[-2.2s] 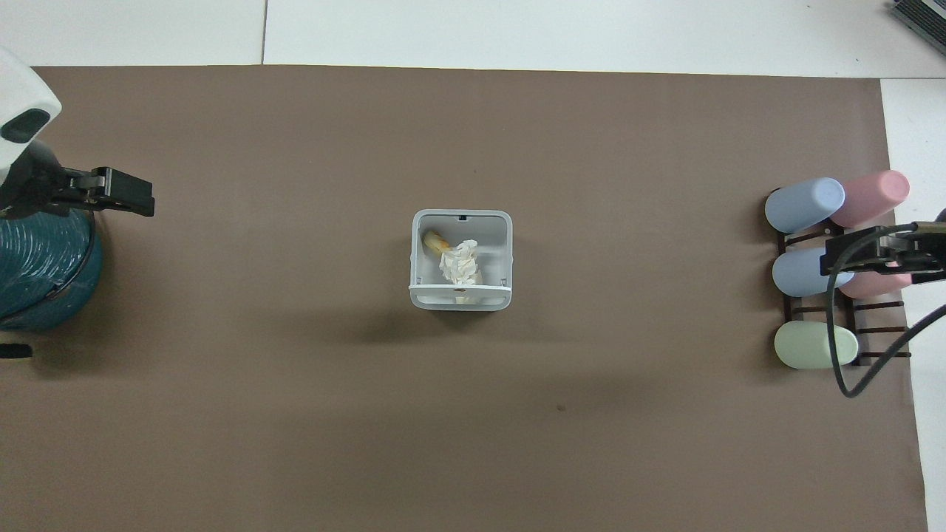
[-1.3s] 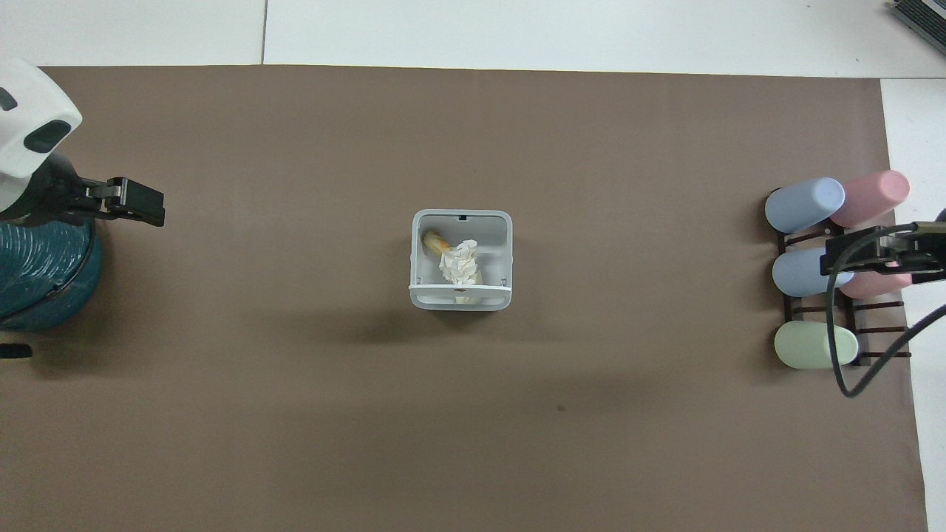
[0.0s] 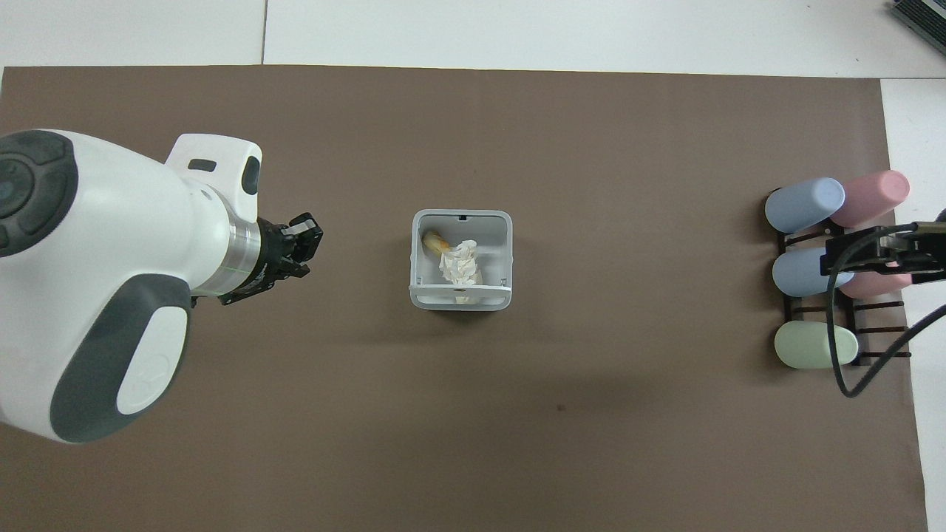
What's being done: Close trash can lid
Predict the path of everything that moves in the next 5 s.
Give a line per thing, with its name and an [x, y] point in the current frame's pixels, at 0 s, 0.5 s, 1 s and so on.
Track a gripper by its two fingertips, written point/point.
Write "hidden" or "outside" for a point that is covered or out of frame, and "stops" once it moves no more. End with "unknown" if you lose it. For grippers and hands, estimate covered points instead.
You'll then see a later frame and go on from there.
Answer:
white trash can lid: [461, 296] [461, 296] [461, 296] [461, 289] [461, 278] [461, 267] stops
robot's left gripper: [303, 265]/[303, 266] [382, 272]/[381, 273] [421, 295]/[421, 295] [445, 290]/[444, 290] [458, 261]/[458, 262] [465, 238]/[464, 239] [459, 229]/[459, 230] [461, 226]/[461, 226] [462, 226]/[462, 227] [464, 225]/[464, 225] [452, 215]/[452, 216]

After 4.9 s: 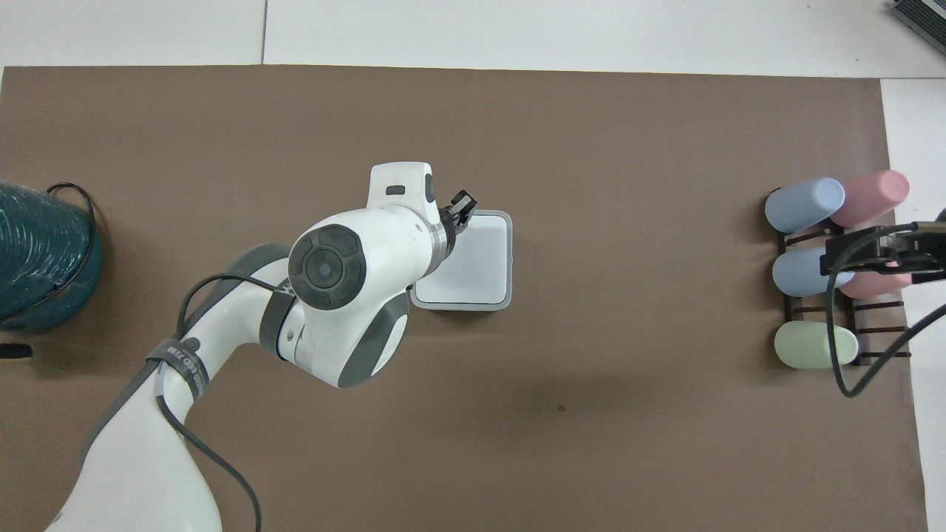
robot's left gripper: [459, 221]/[459, 222] [381, 197]/[380, 198] [207, 188]/[206, 188] [118, 218]/[116, 219] [114, 233]/[100, 234] [122, 222]/[84, 222] [126, 213]/[66, 209] [139, 215]/[54, 212] [140, 218]/[56, 216] [139, 218]/[55, 216] [119, 211]/[34, 211]

